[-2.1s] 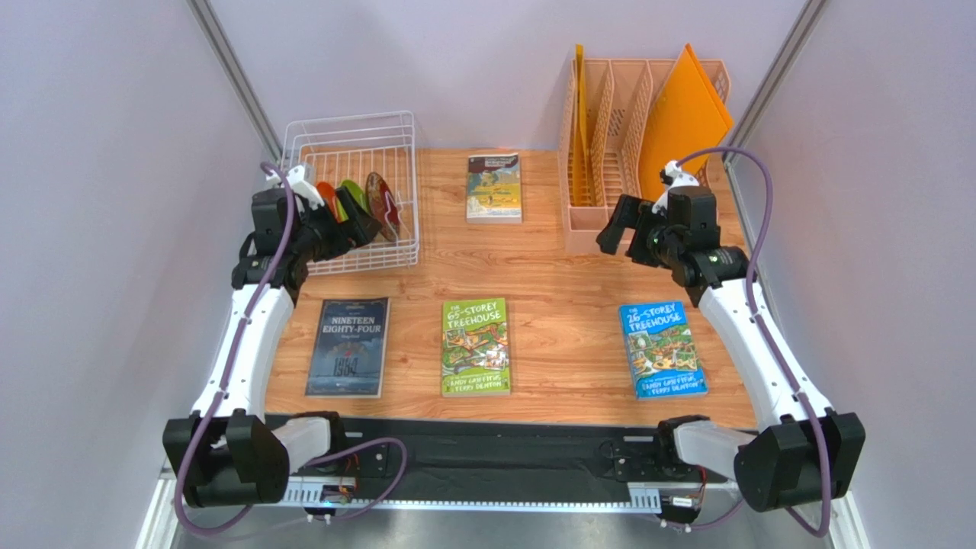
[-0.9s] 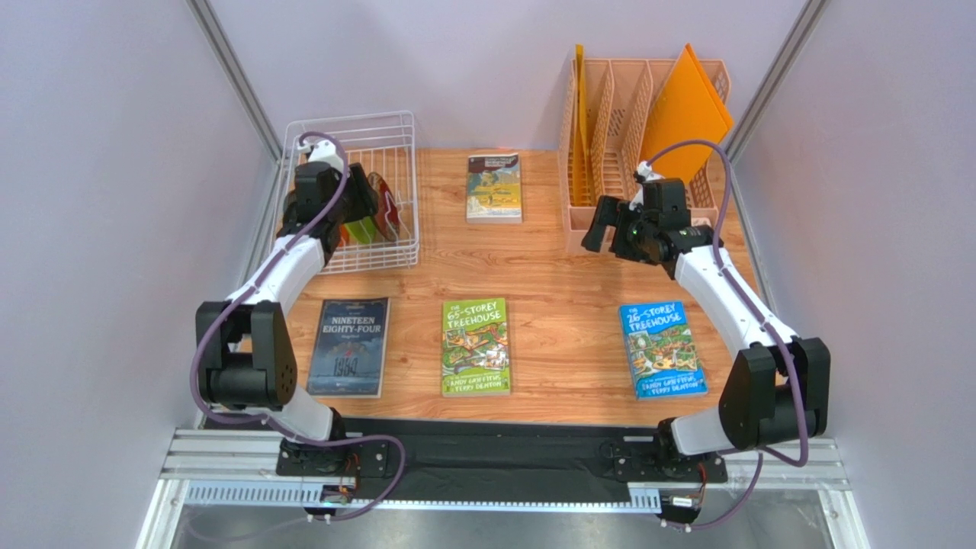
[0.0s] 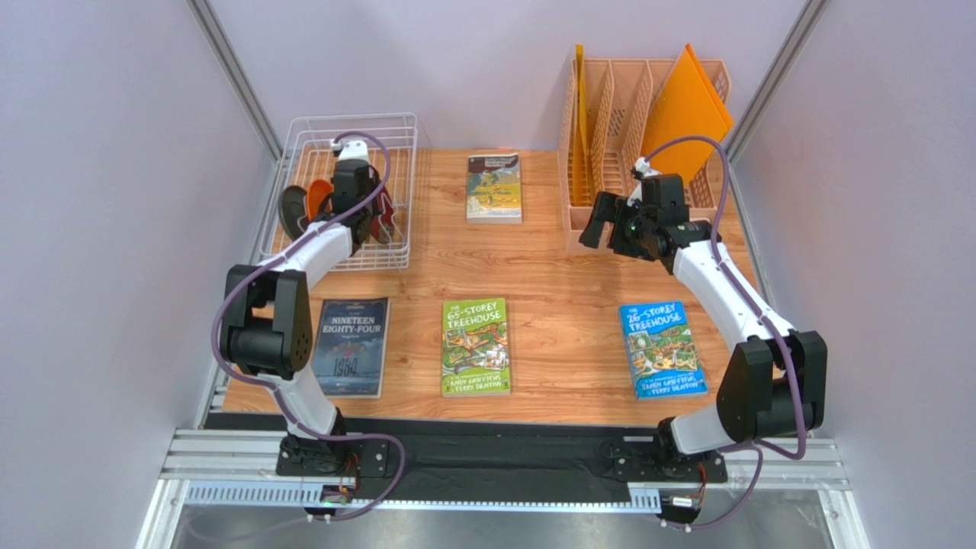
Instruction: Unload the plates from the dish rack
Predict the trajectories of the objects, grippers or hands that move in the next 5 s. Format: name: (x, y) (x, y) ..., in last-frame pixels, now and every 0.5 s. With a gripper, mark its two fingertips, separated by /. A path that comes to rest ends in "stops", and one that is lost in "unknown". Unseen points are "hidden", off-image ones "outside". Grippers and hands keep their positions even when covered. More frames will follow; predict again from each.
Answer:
red floral plate: (380, 210) (392, 210) (383, 183) (452, 244) (480, 244) (499, 252) (552, 285) (566, 304) (563, 311) stops
robot's left gripper: (363, 200)/(363, 200) (375, 191)/(375, 191) (364, 173)/(364, 173) (433, 242)/(433, 242) (458, 240)/(458, 240) (456, 244)/(468, 238) (406, 234)/(443, 228) (365, 225)/(408, 218) (350, 227)/(392, 217) (333, 231)/(373, 218) (337, 213)/(364, 204)
robot's right gripper: (583, 239)/(622, 248) (584, 240)/(624, 249) (576, 239)/(615, 246) (527, 255)/(559, 258) (510, 255)/(533, 259) (514, 255)/(514, 255) (586, 302)/(587, 303) (582, 316)/(583, 316) (579, 319)/(594, 329) (590, 306)/(612, 317) (596, 285)/(619, 295)

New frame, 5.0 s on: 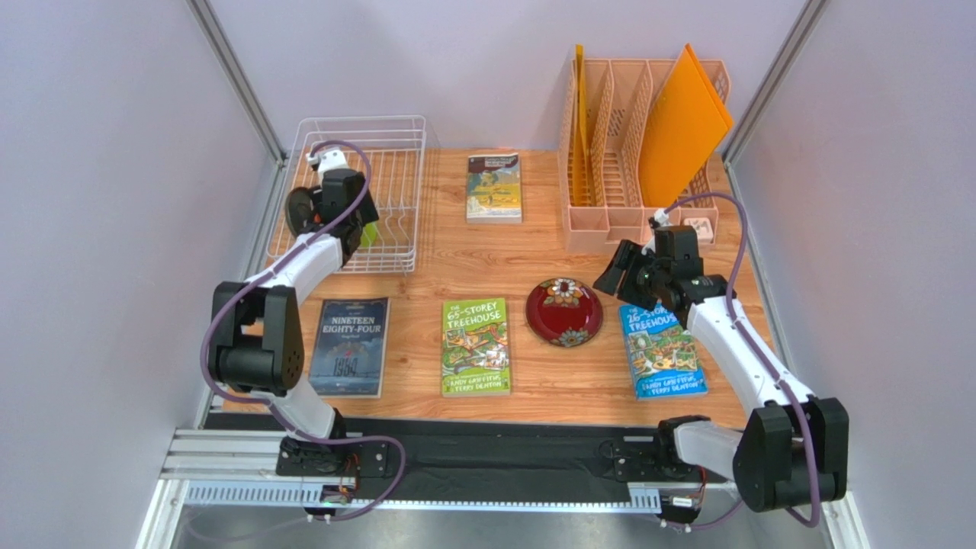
lime green plate: (360, 214) (361, 213) (362, 208) (375, 203) (413, 220) (450, 243) (472, 256) (486, 262) (542, 259) (566, 281) (567, 287)
robot's left gripper: (337, 214)/(363, 205) (343, 214)/(343, 214) (341, 208)/(341, 208) (330, 204)/(330, 204) (402, 239)/(402, 239) (423, 245)/(423, 245) (448, 262)/(448, 262) (456, 271)/(458, 271) (413, 265)/(448, 260) (360, 243)/(405, 239) (349, 243)/(394, 241)
robot's right gripper: (596, 285)/(619, 295) (594, 290)/(616, 299) (592, 290)/(614, 299) (590, 286)/(613, 294) (553, 281)/(574, 284) (530, 282)/(550, 284) (508, 275)/(526, 276) (506, 270)/(507, 270) (568, 272)/(568, 272) (588, 294)/(589, 294) (589, 299)/(590, 299)

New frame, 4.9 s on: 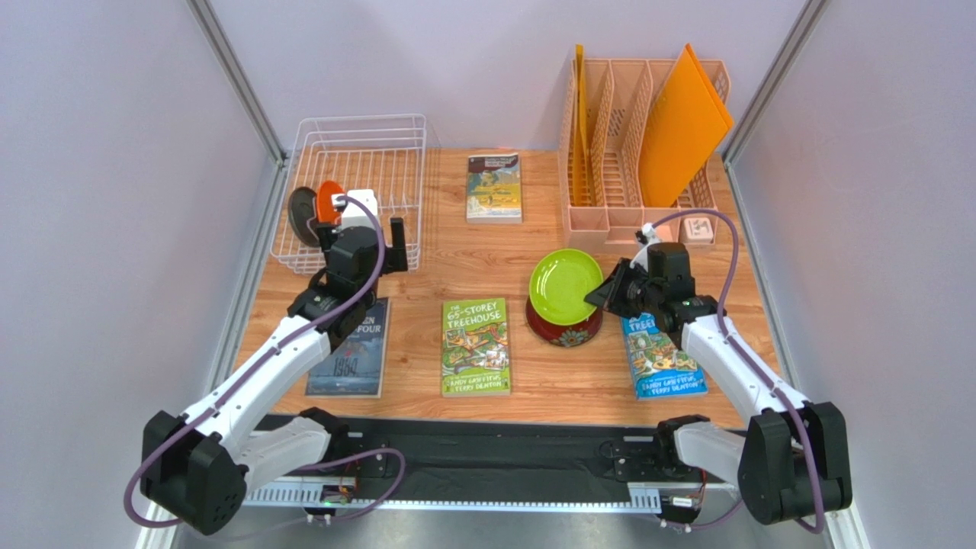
lime green plate: (567, 287) (567, 289) (567, 292) (567, 305) stops
robot's left gripper: (348, 243)/(394, 241) (351, 243)/(395, 240) (353, 244)/(396, 241) (354, 245)/(397, 241) (346, 244)/(389, 239) (311, 234)/(352, 221) (292, 231)/(325, 217) (293, 225)/(322, 211) (315, 211)/(320, 208) (315, 211)/(319, 209) (302, 205)/(305, 204)
robot's right gripper: (589, 299)/(590, 300) (592, 300)/(592, 300) (589, 304)/(589, 304) (585, 315)/(591, 318) (582, 317)/(607, 330) (603, 285)/(634, 297) (591, 286)/(620, 296) (583, 283)/(611, 293) (577, 285)/(604, 295) stops

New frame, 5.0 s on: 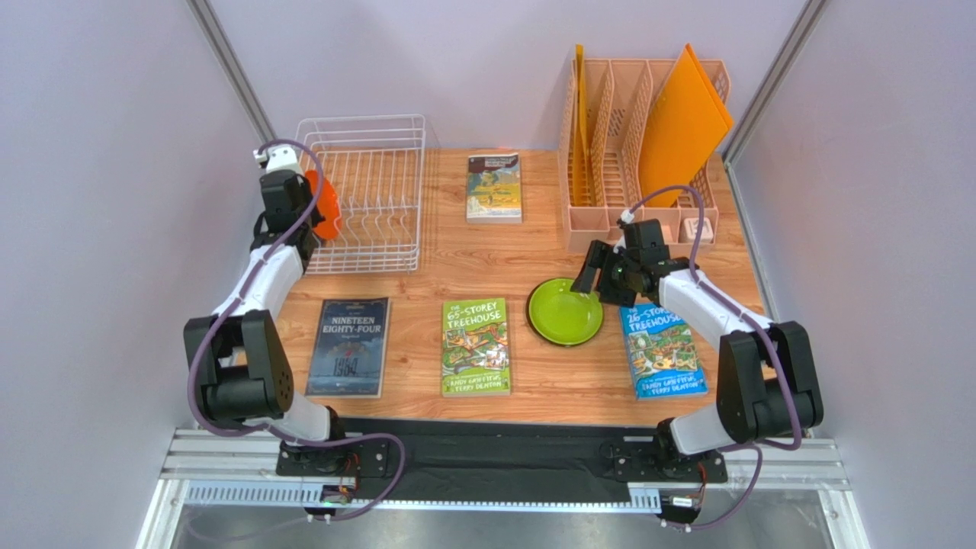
orange plate: (322, 204) (330, 199) (376, 209) (451, 250) (481, 260) (499, 271) (555, 287) (565, 301) (559, 308) stops
robot's left gripper: (303, 206)/(306, 206) (297, 198)/(298, 198) (346, 206)/(346, 206) (420, 247)/(420, 247) (455, 259)/(455, 259) (460, 266)/(474, 265) (408, 253)/(449, 252) (367, 239)/(412, 235) (348, 237)/(392, 229) (305, 237)/(347, 222) (276, 235)/(313, 216)
robot's right gripper: (573, 288)/(600, 298) (574, 285)/(601, 295) (568, 280)/(595, 288) (538, 281)/(563, 284) (516, 280)/(538, 282) (523, 273)/(523, 273) (589, 289)/(590, 289) (593, 310)/(593, 310) (575, 305)/(591, 314) (594, 290)/(620, 302) (590, 282)/(616, 293)

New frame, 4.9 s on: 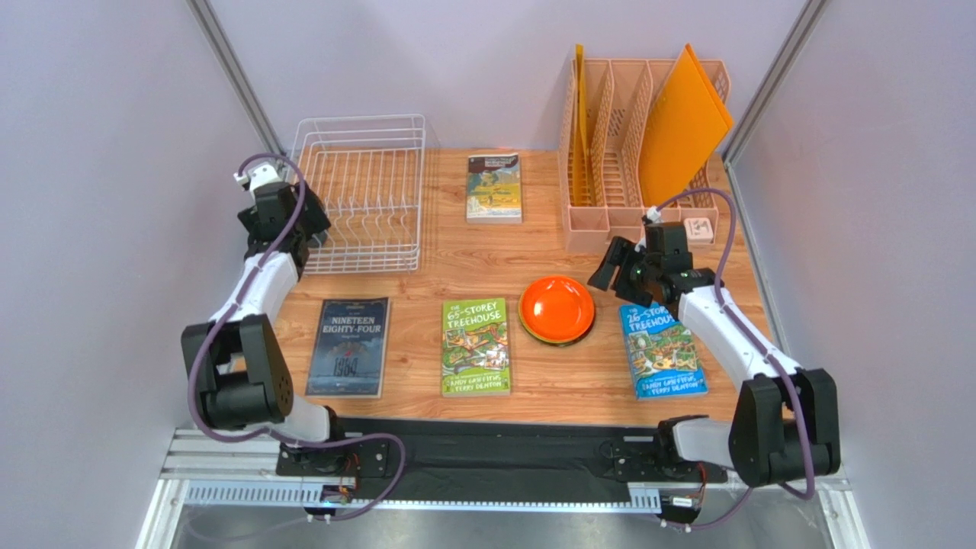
dark grey-blue plate: (307, 217) (307, 217) (310, 217) (313, 218) (302, 202) (368, 216) (464, 263) (505, 275) (547, 282) (565, 297) (562, 300)
white wire dish rack: (352, 194) (352, 194) (354, 194) (357, 192) (369, 193) stops
robot's left gripper: (277, 235)/(313, 216) (282, 219)/(305, 207) (294, 221)/(298, 218) (301, 220)/(302, 220) (296, 195)/(298, 195) (366, 223)/(368, 222) (462, 267)/(463, 267) (501, 280)/(502, 280) (482, 275)/(510, 275) (413, 258)/(454, 260) (385, 267)/(429, 269)
robot's right gripper: (591, 282)/(617, 293) (581, 278)/(607, 289) (576, 281)/(600, 292) (574, 282)/(599, 292) (575, 281)/(600, 291) (567, 277)/(592, 283) (533, 282)/(555, 286) (523, 283)/(536, 286) (557, 285)/(559, 286) (582, 303)/(584, 304) (570, 300)/(580, 305)

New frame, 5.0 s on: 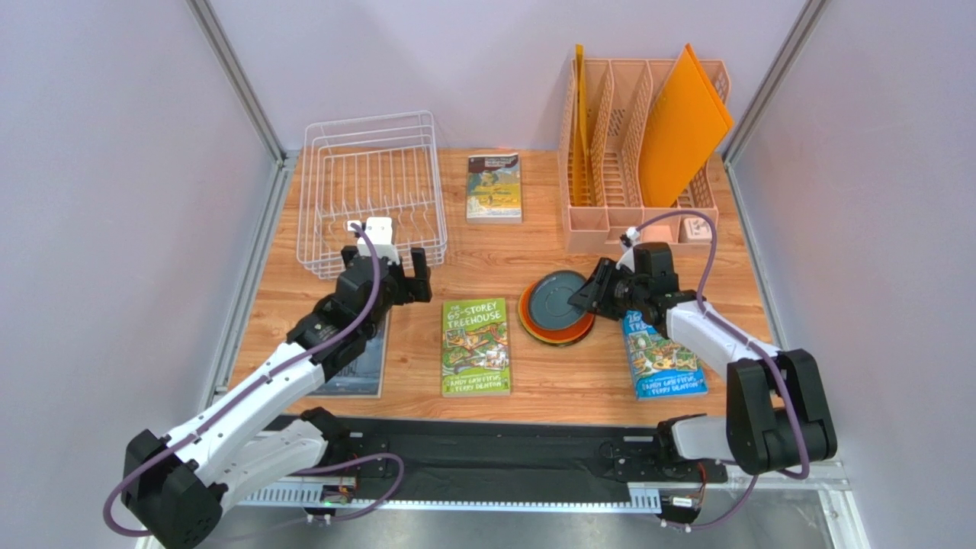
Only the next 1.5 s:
robot's right gripper: (569, 300)/(580, 305) (576, 300)/(604, 310) (635, 280)/(668, 293) (648, 279)/(683, 291)

